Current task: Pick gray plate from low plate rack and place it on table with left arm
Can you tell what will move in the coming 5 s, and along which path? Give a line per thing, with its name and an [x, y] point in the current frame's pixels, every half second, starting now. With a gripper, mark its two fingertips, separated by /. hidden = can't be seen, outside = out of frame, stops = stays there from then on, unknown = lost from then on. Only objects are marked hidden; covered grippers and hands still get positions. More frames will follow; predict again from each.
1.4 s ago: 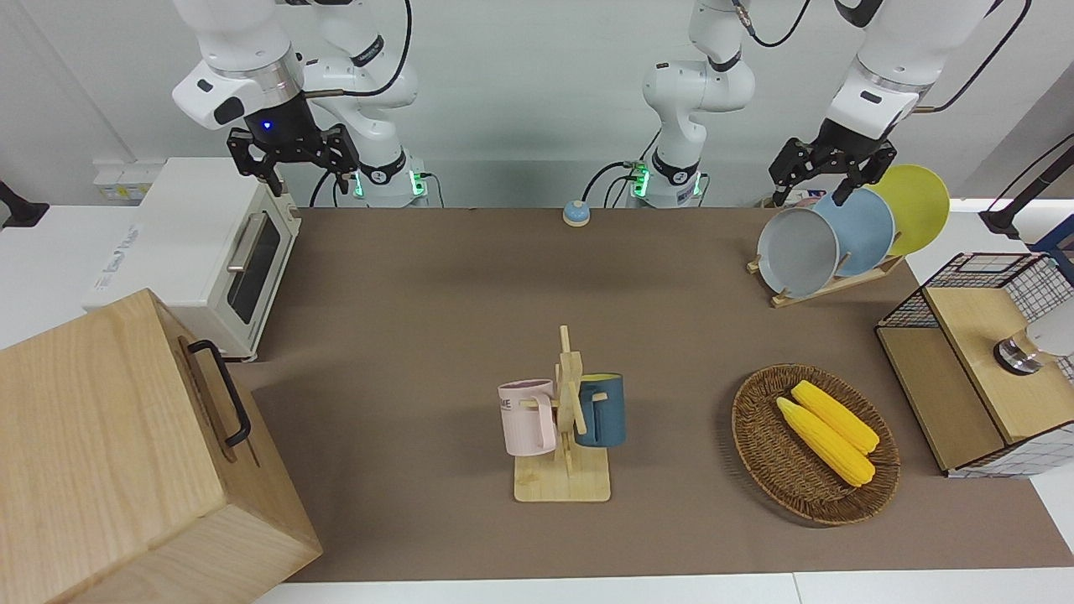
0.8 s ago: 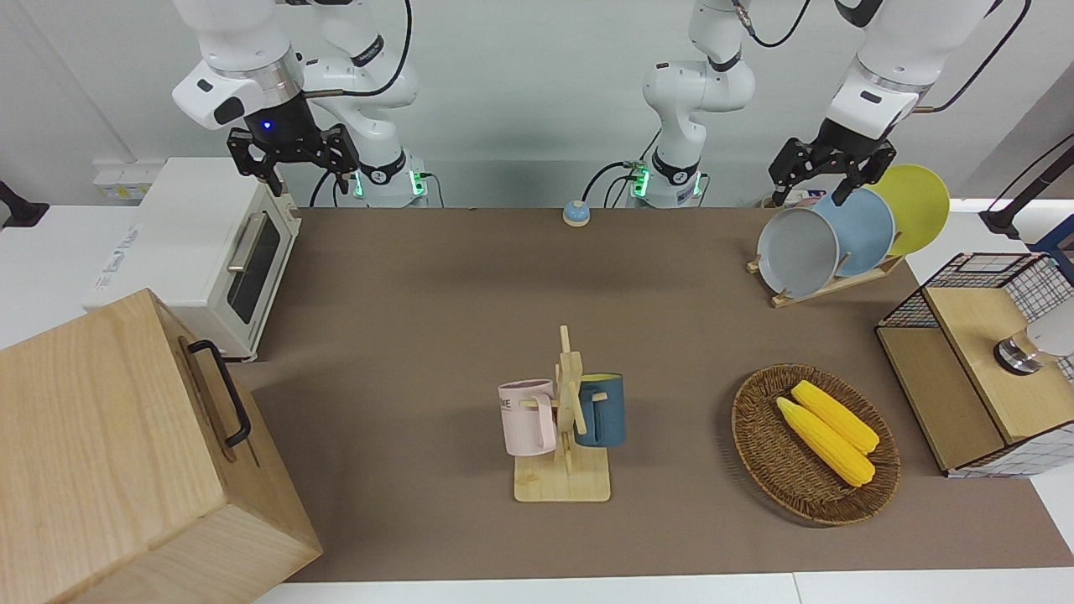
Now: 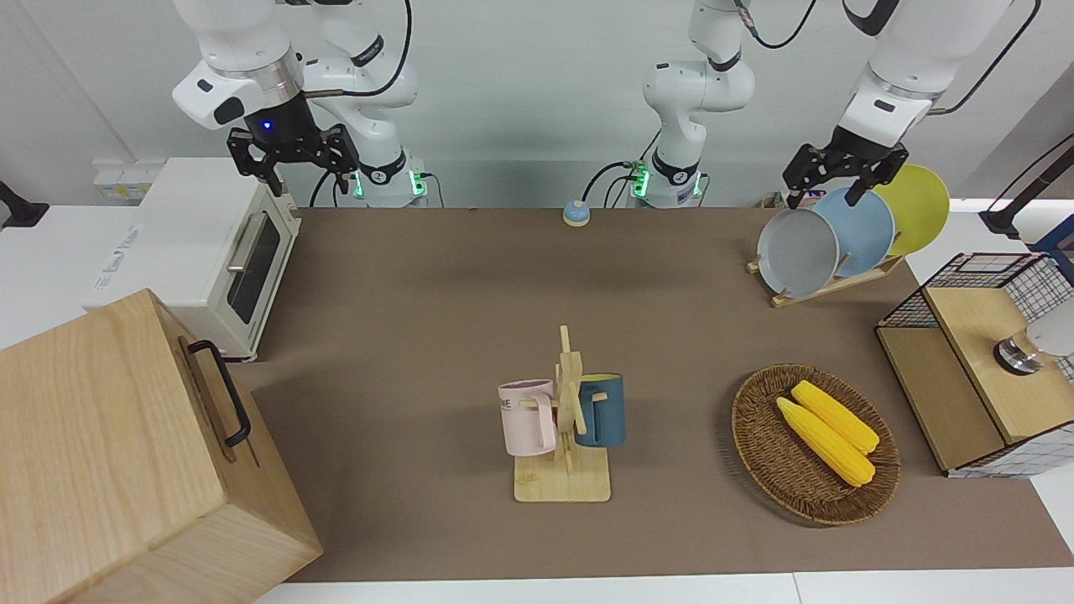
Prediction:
gray plate: [797, 252] [797, 252] [797, 252] [797, 252] [797, 252] [797, 252] [797, 252] [797, 252] [797, 243] [796, 229] [795, 215]
robot's left gripper: [795, 205]/[848, 202] [855, 195]/[905, 190] [828, 217]/[873, 212] [817, 230]/[857, 225] [807, 237]/[844, 232] [810, 241]/[822, 239] [812, 241]/[817, 240] [813, 240]/[817, 240] [818, 235]/[823, 234] [822, 218]/[827, 217] [814, 200]/[819, 199]

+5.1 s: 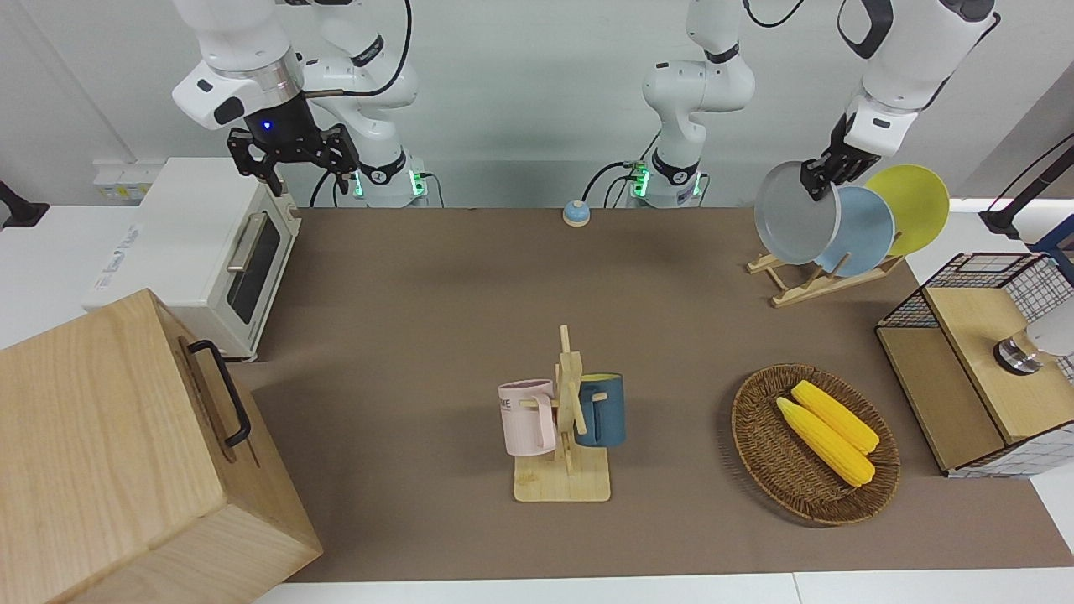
gray plate: [795, 213] [749, 217] [708, 229] [680, 246] [666, 251] [658, 255] [658, 268] [659, 278] stops
robot's left gripper: [813, 197]/[818, 196] [767, 195]/[771, 194] [725, 217]/[730, 216] [696, 237]/[700, 236] [683, 242]/[688, 242] [675, 248]/[680, 248] [674, 256]/[686, 255] [671, 256]/[709, 251] [703, 261]/[743, 253] [740, 241]/[788, 233] [762, 211]/[813, 206]

